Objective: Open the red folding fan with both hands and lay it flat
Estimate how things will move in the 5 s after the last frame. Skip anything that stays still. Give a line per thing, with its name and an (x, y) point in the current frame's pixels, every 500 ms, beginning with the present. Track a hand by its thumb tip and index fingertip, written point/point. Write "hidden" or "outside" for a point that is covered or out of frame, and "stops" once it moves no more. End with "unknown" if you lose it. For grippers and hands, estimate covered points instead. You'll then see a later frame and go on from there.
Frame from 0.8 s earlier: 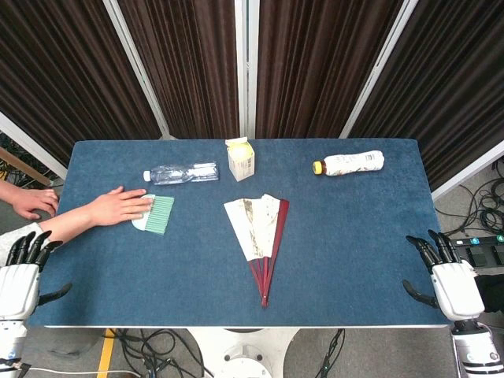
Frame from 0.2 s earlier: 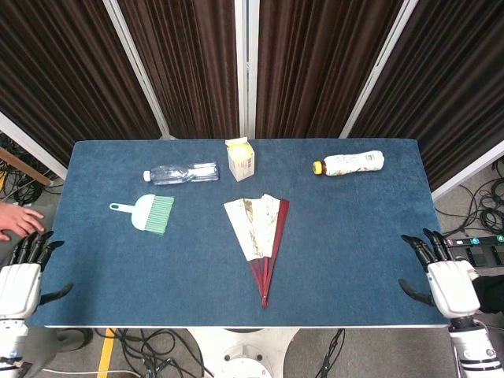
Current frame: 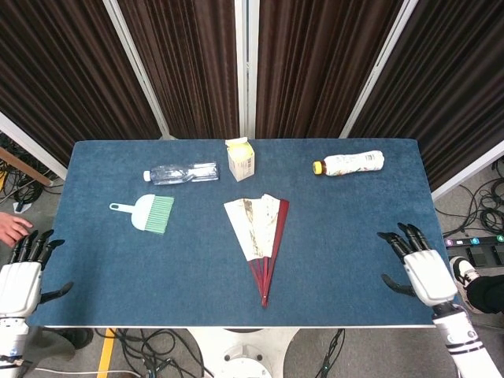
red folding fan: (258, 236) (258, 236) (258, 236) (255, 234) (247, 232) (246, 233) (234, 226) (220, 221) (212, 217) (209, 212) (218, 208)
left robot hand: (73, 283)/(65, 241) (72, 284)/(63, 242) (71, 285)/(62, 243) (70, 284)/(61, 242) (72, 279)/(62, 235) (102, 257)/(95, 213) (161, 245)/(158, 203) (199, 238)/(197, 202) (213, 229)/(208, 198) (204, 222)/(202, 202) (180, 221)/(185, 209)
right robot hand: (382, 274)/(377, 233) (319, 262)/(308, 229) (281, 252)/(268, 228) (272, 247)/(261, 232) (257, 244)/(246, 235) (252, 234)/(242, 226) (240, 224)/(229, 215) (227, 218)/(216, 208) (220, 213)/(209, 201) (219, 208)/(209, 197) (232, 210)/(222, 197)

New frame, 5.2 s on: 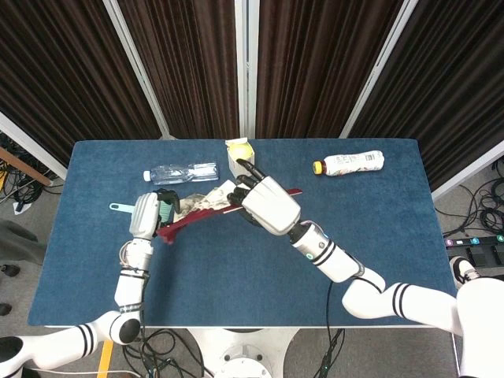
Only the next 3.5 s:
red folding fan: (223, 206) (247, 201) (254, 211) (260, 223) (263, 231) stops
left robot hand: (170, 221)/(179, 211) (158, 228)/(155, 214) (161, 235)/(164, 211) (172, 243)/(178, 212) (179, 250)/(189, 208) (177, 252)/(185, 202) (146, 249)/(146, 198) (83, 260)/(70, 211)
right robot hand: (239, 211)/(228, 198) (277, 227)/(269, 217) (295, 240)/(287, 230) (304, 249)/(295, 234) (316, 263)/(301, 231) (331, 268)/(315, 223) (362, 260)/(356, 210) (400, 262)/(405, 216)

